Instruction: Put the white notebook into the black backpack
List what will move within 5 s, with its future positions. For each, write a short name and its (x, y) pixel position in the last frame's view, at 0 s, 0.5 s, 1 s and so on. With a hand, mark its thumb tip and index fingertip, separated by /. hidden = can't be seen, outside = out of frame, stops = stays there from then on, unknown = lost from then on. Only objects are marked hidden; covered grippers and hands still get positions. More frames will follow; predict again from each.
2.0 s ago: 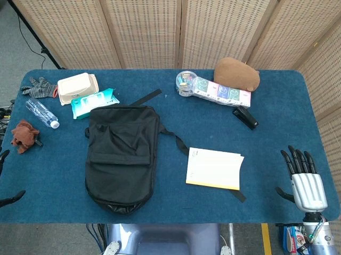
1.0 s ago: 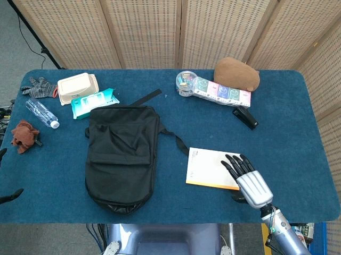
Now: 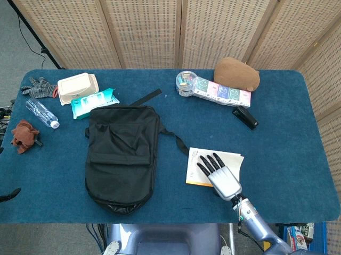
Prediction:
white notebook: (214, 168) (214, 168) (214, 166) (214, 162) (215, 158) (215, 155) (216, 151) (216, 150) (217, 146) (220, 143) (224, 143)
left robot hand: (20, 189)/(3, 148) (21, 189)/(3, 148) (21, 189)/(4, 148) (21, 189)/(3, 148) (21, 189)/(3, 148) (20, 189)/(3, 148) (21, 190)/(4, 149) (21, 190)/(4, 148) (23, 190)/(7, 149) (32, 189)/(19, 149) (68, 198)/(74, 161)
right robot hand: (213, 189)/(197, 164) (215, 184)/(201, 163) (216, 180)/(203, 163) (216, 176)/(204, 162) (217, 170)/(206, 160) (218, 165)/(207, 155) (219, 159)/(209, 149) (219, 156)/(210, 148) (222, 152)/(213, 145) (225, 150)/(216, 143) (229, 150)/(221, 144)

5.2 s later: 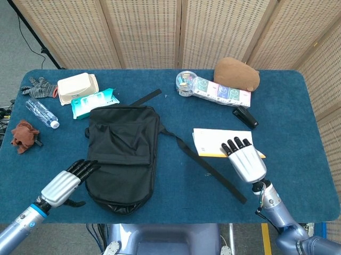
white notebook: (226, 143) (230, 145) (231, 146) (232, 146) (234, 145) (223, 154) (199, 173) (188, 172) (174, 177) (163, 181) (160, 182)
black backpack: (122, 158) (122, 158) (122, 159) (122, 159) (123, 158) (122, 157) (121, 157) (144, 142) (152, 138) (152, 138) (156, 142)
left robot hand: (85, 203)/(100, 167) (99, 205)/(117, 169) (107, 201)/(125, 169) (109, 188)/(116, 178) (108, 169)/(115, 162) (102, 142)/(107, 132) (101, 127)/(104, 116) (135, 115)/(135, 105) (147, 118)/(149, 108) (152, 125)/(156, 114) (157, 132)/(162, 121)
right robot hand: (231, 150)/(223, 144) (234, 151)/(225, 145) (235, 152)/(226, 146) (237, 152)/(228, 146) (239, 150)/(231, 144) (231, 158)/(221, 155) (213, 172)/(202, 173) (203, 172)/(193, 173) (188, 175)/(178, 178) (177, 178)/(167, 181) (173, 179)/(163, 184)

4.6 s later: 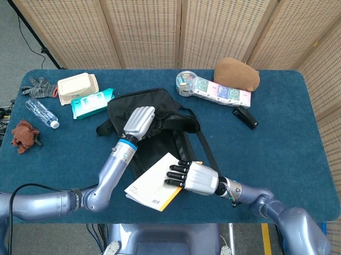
white notebook: (161, 181) (160, 182) (161, 177) (161, 175) (162, 169) (167, 161) (166, 160) (155, 164) (154, 167) (158, 167) (167, 166)
black backpack: (152, 139) (157, 143) (159, 147) (161, 149) (163, 151) (164, 150) (162, 149) (156, 151) (155, 151) (157, 150) (161, 148)
left robot hand: (153, 126)/(157, 115) (158, 134)/(163, 123) (158, 138)/(164, 127) (159, 135)/(166, 124) (157, 137)/(163, 126) (155, 139)/(160, 129) (154, 140)/(161, 130) (152, 138)/(159, 128) (152, 138)/(158, 127) (152, 136)/(158, 125) (153, 135)/(160, 125)
right robot hand: (175, 178)/(165, 182) (173, 180)/(162, 184) (173, 174)/(163, 178) (172, 172)/(161, 176) (171, 167)/(162, 171) (175, 161)/(166, 163) (173, 160)/(164, 161) (164, 163)/(155, 165) (164, 164)/(155, 164) (170, 164)/(158, 159) (178, 160)/(165, 153)

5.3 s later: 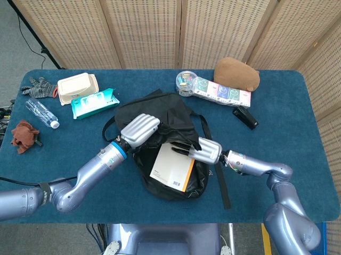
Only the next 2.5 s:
left robot hand: (156, 135)/(162, 126) (160, 136)/(165, 126) (158, 136)/(164, 126) (153, 137)/(161, 127) (152, 154)/(168, 137) (150, 170)/(170, 127)
right robot hand: (184, 156)/(172, 149) (175, 165)/(160, 160) (182, 163)/(167, 158) (208, 165)/(194, 157) (253, 161)/(238, 147) (276, 160)/(257, 135)

